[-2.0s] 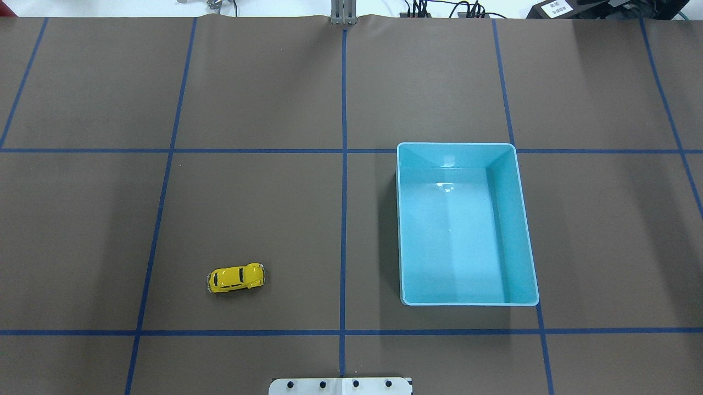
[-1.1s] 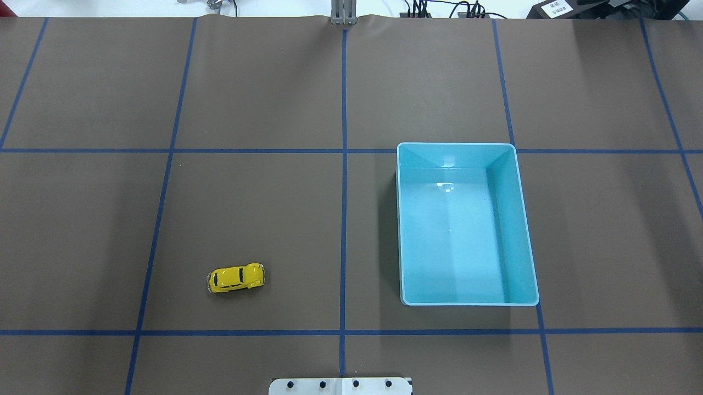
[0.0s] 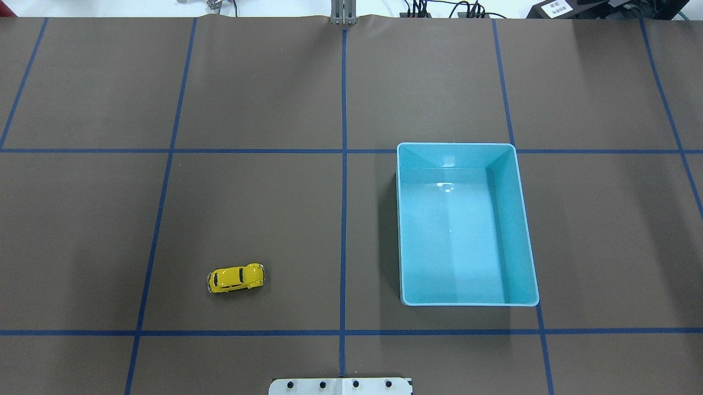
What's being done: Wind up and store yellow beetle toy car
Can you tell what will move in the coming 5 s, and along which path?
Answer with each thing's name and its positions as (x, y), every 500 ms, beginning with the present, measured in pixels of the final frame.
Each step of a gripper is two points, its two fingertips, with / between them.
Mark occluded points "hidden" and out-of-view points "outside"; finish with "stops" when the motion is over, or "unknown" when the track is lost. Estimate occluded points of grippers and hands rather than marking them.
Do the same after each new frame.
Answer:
robot's left gripper: outside (10, 123)/(42, 145) (114, 137)/(138, 164) (156, 153)/(178, 184) (191, 176)/(203, 220) (229, 235)/(233, 281) (245, 255)/(248, 301) (255, 252)/(256, 296) stops

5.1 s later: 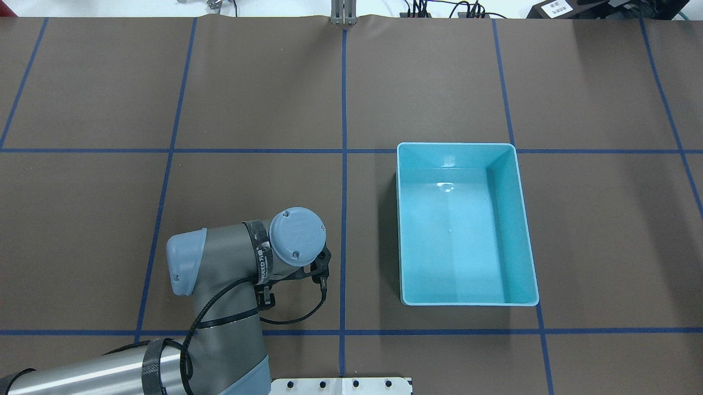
yellow beetle toy car: hidden hidden (236, 273) (223, 234) (209, 199) (203, 208) (189, 208) (181, 210) (175, 212) stops
robot's left gripper: (256, 257)/(257, 296) (253, 263)/(255, 298) (257, 265)/(258, 288) (239, 222)/(242, 245) (227, 186)/(228, 208) (222, 197)/(221, 218) (207, 197)/(204, 218) (197, 201)/(193, 222) stops

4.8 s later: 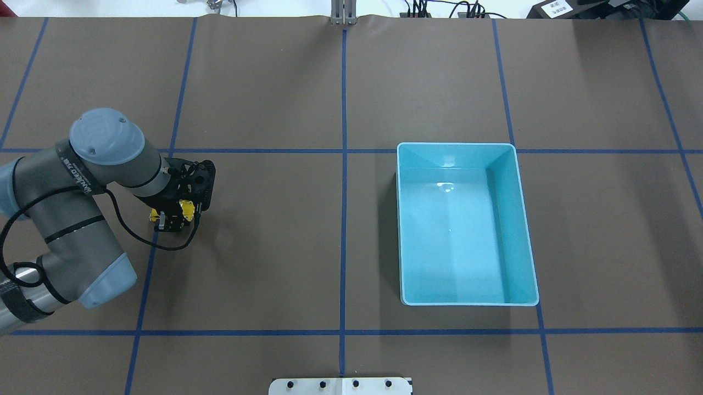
yellow beetle toy car: (174, 213) (171, 214) (166, 216) (158, 218) (150, 221) (143, 224) (136, 225) (131, 226) (125, 226) (118, 225) (114, 225)
robot's left gripper: (193, 202)/(188, 223) (190, 203)/(186, 224) (187, 205)/(183, 226) (180, 207)/(175, 228) (173, 209)/(168, 230) (167, 212)/(162, 233) (160, 215)/(155, 236) (154, 215)/(149, 236) (147, 213)/(142, 235) (141, 213)/(136, 234) (137, 213)/(132, 234)

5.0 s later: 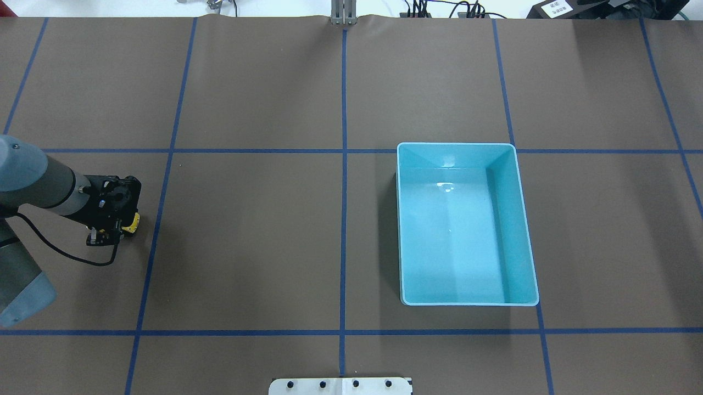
yellow beetle toy car: (114, 225) (112, 225) (105, 225) (101, 224) (96, 223) (96, 222) (148, 225) (225, 232) (288, 238) (299, 239) (300, 239)
robot's left gripper: (137, 213)/(132, 234) (135, 213)/(130, 234) (128, 213)/(123, 234) (123, 213)/(118, 234) (120, 213)/(114, 234) (118, 210)/(112, 232) (115, 199)/(106, 237) (115, 198)/(105, 237) (115, 198)/(105, 237) (114, 196)/(105, 235) (83, 179)/(86, 217)

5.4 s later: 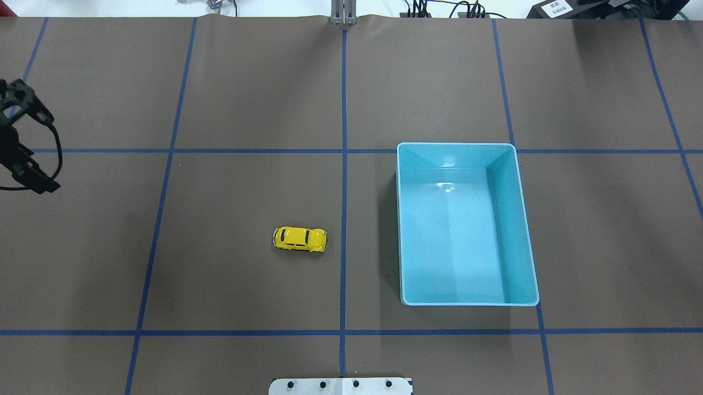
robot's left gripper: (31, 157)/(56, 188) outside outside outside outside outside outside outside outside stops
robot's right gripper: outside (601, 76)/(647, 55) (483, 116)/(515, 82) (408, 173)/(428, 132) (357, 209)/(370, 165) (329, 211)/(339, 169) (317, 231)/(327, 188) (310, 253)/(318, 210) (300, 242)/(309, 201) (299, 252)/(307, 211) (299, 254)/(306, 214)

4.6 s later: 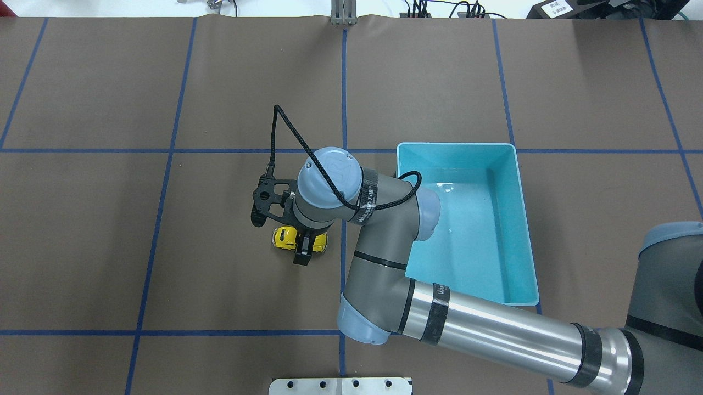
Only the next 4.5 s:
yellow beetle toy car: (300, 239) (300, 239) (298, 238) (285, 229) (295, 187) (340, 153) (403, 173) (467, 194) (458, 210) (449, 224)
robot's right gripper: (299, 253)/(307, 212) (299, 254)/(306, 214) (296, 248)/(302, 219) (292, 242)/(295, 224) (272, 204)/(277, 185) (372, 130)/(375, 110) (462, 168)/(460, 148) (470, 203)/(466, 185) (462, 218)/(458, 202) (456, 230)/(454, 212)

